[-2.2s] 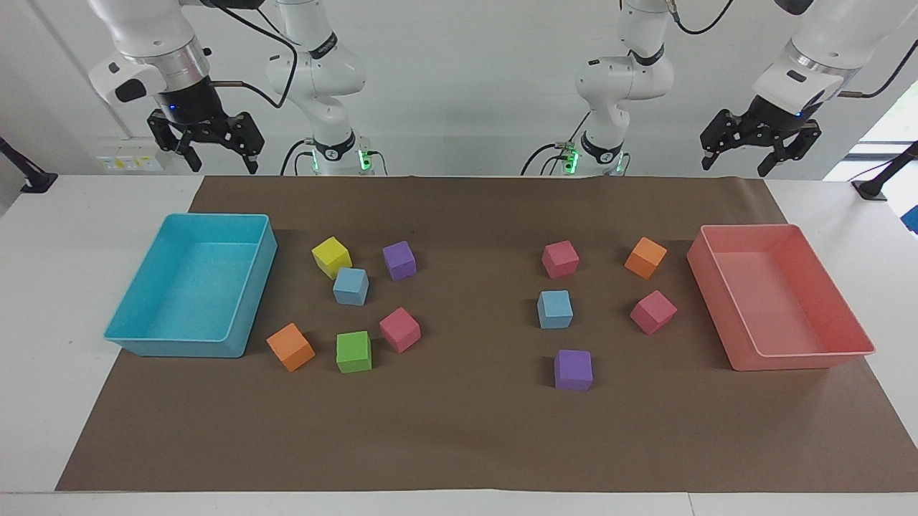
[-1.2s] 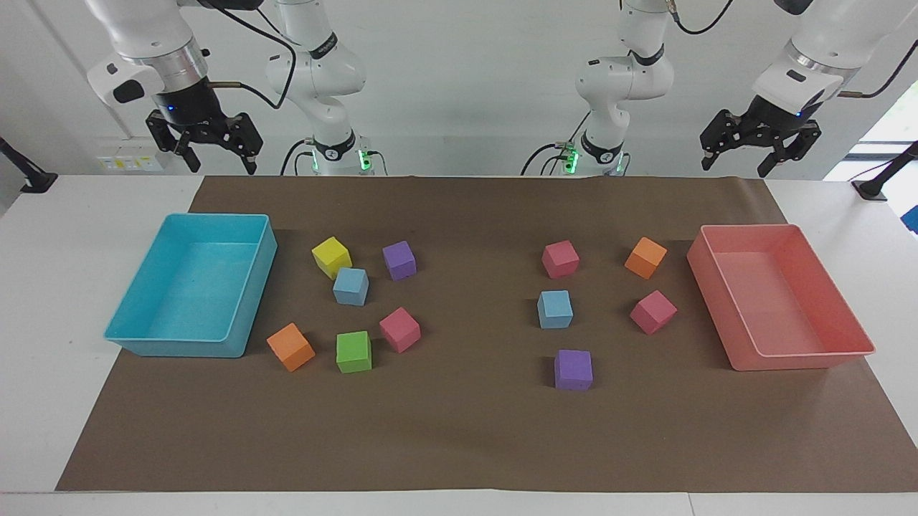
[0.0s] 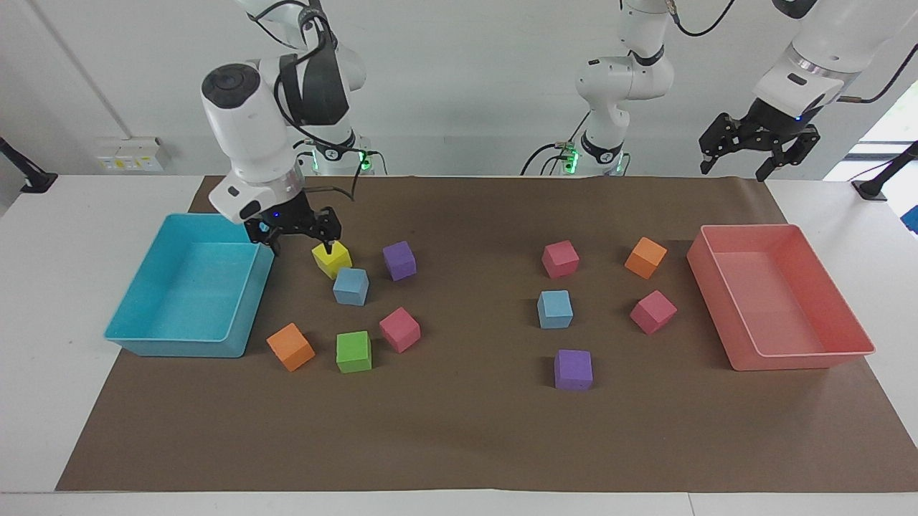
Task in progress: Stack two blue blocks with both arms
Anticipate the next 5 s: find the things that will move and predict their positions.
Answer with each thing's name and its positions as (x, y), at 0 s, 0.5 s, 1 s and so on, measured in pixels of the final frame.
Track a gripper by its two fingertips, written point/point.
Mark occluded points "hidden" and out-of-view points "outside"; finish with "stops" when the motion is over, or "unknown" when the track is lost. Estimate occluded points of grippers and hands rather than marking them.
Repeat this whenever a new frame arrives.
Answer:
blue block: (350, 287) (350, 287) (350, 287) (350, 287) (349, 287) (345, 288) (345, 284) (357, 274) (394, 273) (440, 275) (459, 277)
robot's right gripper: (279, 252)/(326, 250) (314, 279)/(355, 279) (320, 280)/(359, 282) (329, 280)/(366, 282) (330, 281)/(366, 282) (337, 284)/(359, 285) (334, 278)/(357, 279) (346, 270)/(370, 269) (388, 270)/(413, 268) (428, 271)/(452, 271) (448, 272)/(471, 273)

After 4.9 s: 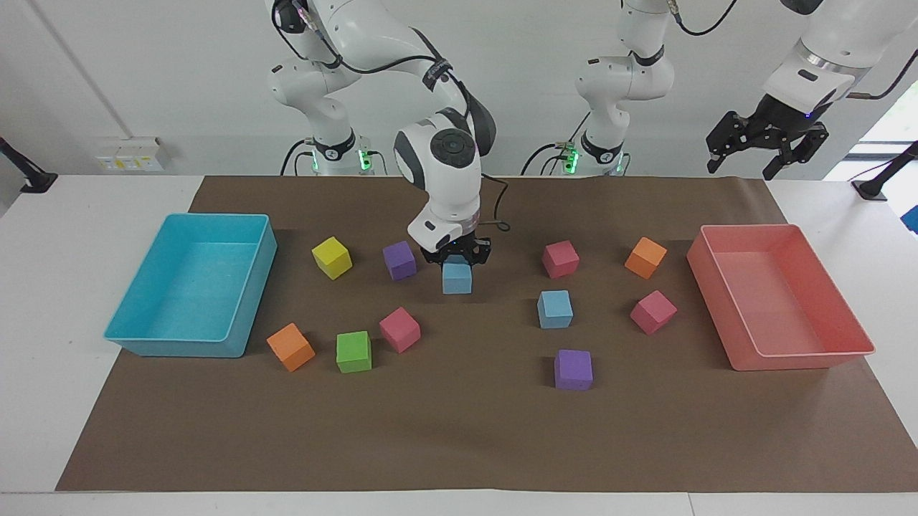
blue block: (456, 275) (466, 282) stops
robot's left gripper: (715, 169)/(768, 175) (716, 168)/(768, 174) (711, 172)/(763, 178) (666, 206)/(716, 211) (629, 235)/(676, 240) (604, 269)/(650, 273) (566, 293)/(609, 293) (547, 309)/(587, 309) (535, 314)/(575, 312) stops
robot's right gripper: (444, 271)/(467, 271) (455, 279)/(477, 279) (461, 282)/(482, 282) (459, 283)/(481, 283) (459, 282)/(481, 283) (453, 276)/(491, 276) (409, 259)/(451, 258) (392, 265)/(430, 257) (400, 274)/(432, 263) (423, 279)/(433, 276) (436, 280)/(436, 280)

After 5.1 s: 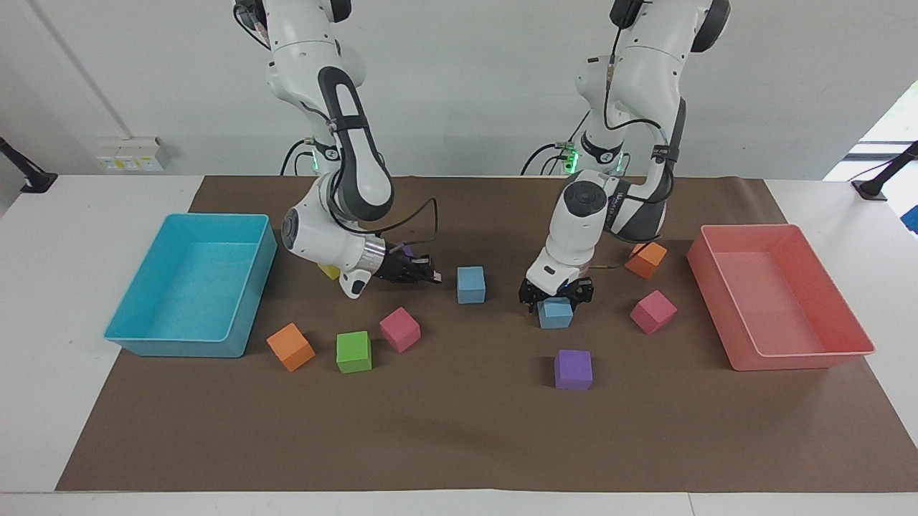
blue block: (555, 310) (552, 310) (554, 311) (534, 291) (504, 273) (495, 269) (486, 269) (476, 269) stops
robot's left gripper: (532, 311)/(570, 311) (538, 314)/(563, 313) (540, 315)/(563, 314) (520, 294)/(544, 292) (488, 275)/(512, 272) (483, 274)/(507, 270) (472, 274)/(496, 271) (464, 274)/(487, 271) stops

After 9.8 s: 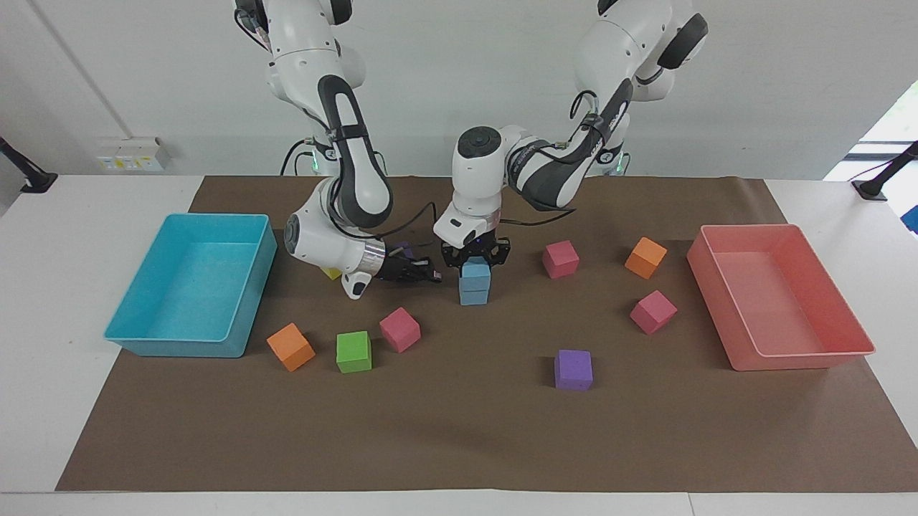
robot's left gripper: (463, 276)/(486, 275) (462, 275)/(486, 274) (455, 273)/(493, 271) (456, 264)/(496, 261) (490, 242)/(532, 240) (560, 246)/(606, 246) (652, 216)/(702, 218) (715, 180)/(768, 186) (712, 159)/(764, 166) (700, 162)/(753, 169) (708, 163)/(761, 169)
robot's right gripper: (439, 280)/(439, 280) (439, 280)/(439, 280) (439, 280)/(439, 280) (439, 280)/(439, 280) (440, 279)/(440, 279) (434, 279)/(434, 279) (392, 275)/(412, 269) (332, 271)/(376, 261) (256, 232)/(305, 228) (220, 195)/(273, 194) (206, 166)/(260, 166)

